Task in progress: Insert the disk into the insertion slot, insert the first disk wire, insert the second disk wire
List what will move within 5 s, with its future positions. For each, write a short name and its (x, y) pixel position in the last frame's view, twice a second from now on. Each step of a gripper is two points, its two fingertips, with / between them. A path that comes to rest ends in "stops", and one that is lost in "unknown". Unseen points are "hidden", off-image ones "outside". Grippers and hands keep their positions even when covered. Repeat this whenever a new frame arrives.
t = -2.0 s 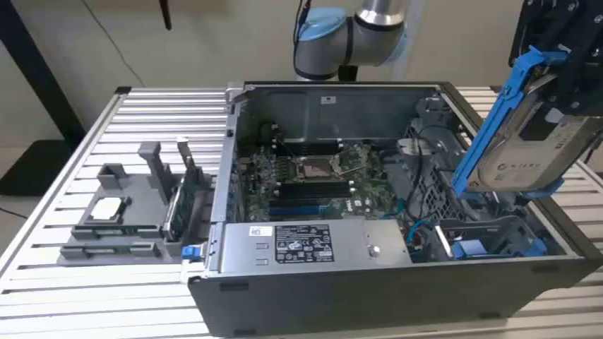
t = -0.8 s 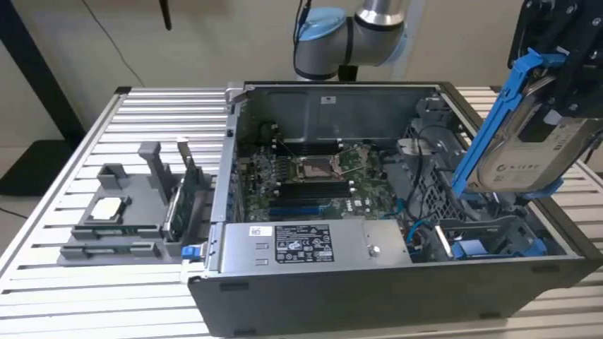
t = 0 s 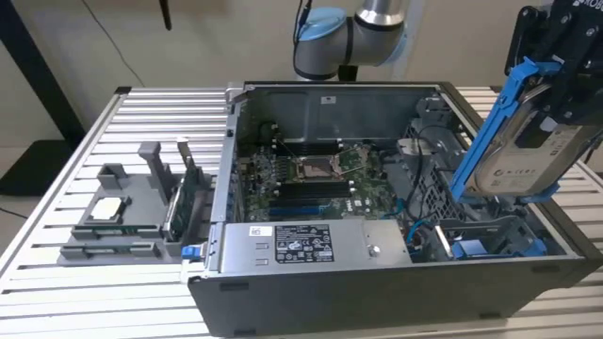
hard disk in blue caddy: (530, 137) (527, 143) (526, 148) (524, 152) (522, 156) (521, 161) (519, 165) (518, 169) (516, 174) (514, 179) (512, 185)
gripper: (511, 129)/(525, 144) (509, 134)/(522, 149) (508, 139)/(521, 153) (507, 143)/(520, 158) (506, 147)/(519, 162) (506, 151)/(519, 166) (505, 154)/(517, 169) (503, 159)/(516, 174) (503, 163)/(516, 179) (502, 168)/(514, 183) (500, 175)/(512, 191)

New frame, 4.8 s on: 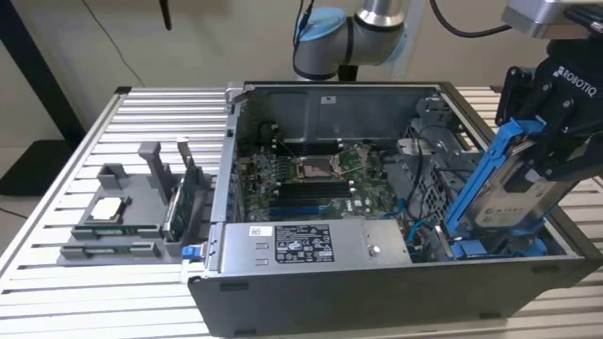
hard disk in blue caddy: (513, 183) (510, 188) (511, 190) (511, 191) (511, 192) (513, 189) (517, 182) (522, 175) (527, 167) (531, 160) (529, 161)
gripper: (501, 172)/(513, 188) (498, 178)/(510, 194) (498, 180)/(511, 196) (500, 181)/(512, 197) (499, 182)/(511, 198) (497, 182)/(508, 198) (496, 181)/(508, 196) (499, 174)/(512, 190) (507, 162)/(520, 177) (515, 150)/(529, 165) (514, 152)/(528, 167)

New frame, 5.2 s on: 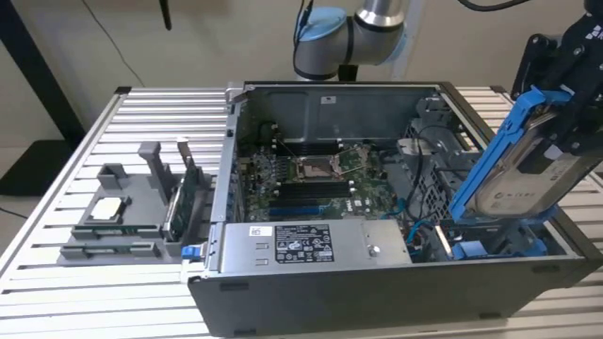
hard disk in blue caddy: (529, 161) (527, 168) (523, 175) (519, 184) (515, 189) (512, 193) (510, 191) (509, 192) (506, 196) (504, 201) (501, 205)
gripper: (512, 154)/(526, 170) (510, 161)/(524, 177) (508, 167)/(522, 183) (506, 173)/(519, 189) (503, 179)/(515, 195) (499, 183)/(511, 199) (497, 180)/(509, 196) (497, 179)/(509, 195) (494, 184)/(505, 199) (490, 189)/(501, 204) (487, 194)/(497, 209)

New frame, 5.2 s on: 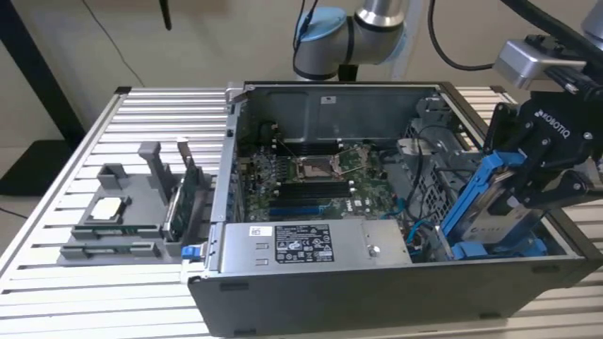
hard disk in blue caddy: (500, 207) (499, 209) (483, 239) (475, 253) stops
gripper: (485, 196)/(496, 211) (484, 198)/(494, 213) (484, 197)/(494, 214) (482, 193)/(498, 217) (482, 192)/(498, 217) (482, 192)/(498, 217) (482, 192)/(499, 216) (484, 189)/(501, 213) (486, 185)/(502, 209) (486, 178)/(503, 202) (484, 170)/(500, 193)

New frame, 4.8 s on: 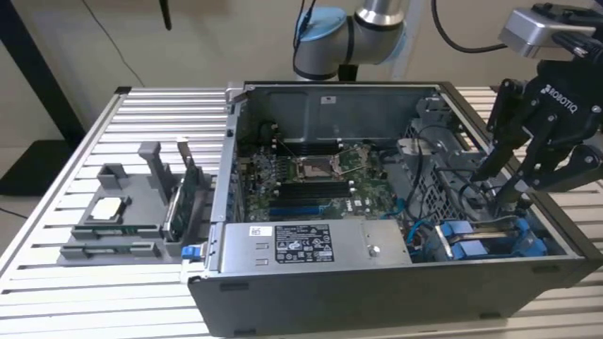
gripper: (486, 173)/(503, 197) (481, 166)/(497, 189) (483, 166)/(499, 188) (482, 164)/(498, 186) (477, 160)/(492, 182) (474, 159)/(488, 181) (474, 158)/(489, 183) (471, 158)/(488, 185) (474, 165)/(484, 182) stops

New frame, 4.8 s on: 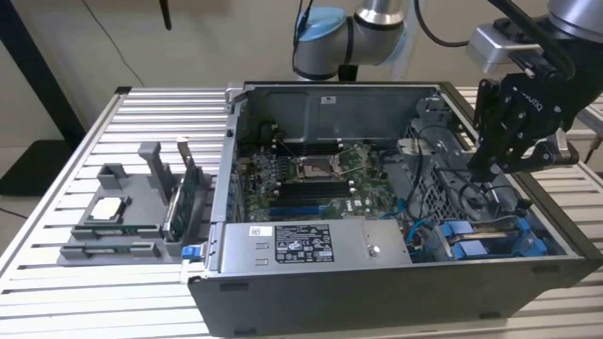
black disk wire: (468, 171) (468, 172) (468, 172) (468, 172) (468, 172) (468, 173) (468, 174) (468, 176) (469, 178) (469, 181) (470, 184)
gripper: (475, 168)/(482, 178) (476, 169)/(483, 180) (476, 170)/(483, 180) (478, 172)/(482, 178) (478, 172)/(482, 178) (478, 173)/(482, 179) (479, 175)/(483, 181) (480, 178)/(484, 184) (480, 180)/(484, 186) (481, 183)/(485, 189) (484, 189)/(488, 195)

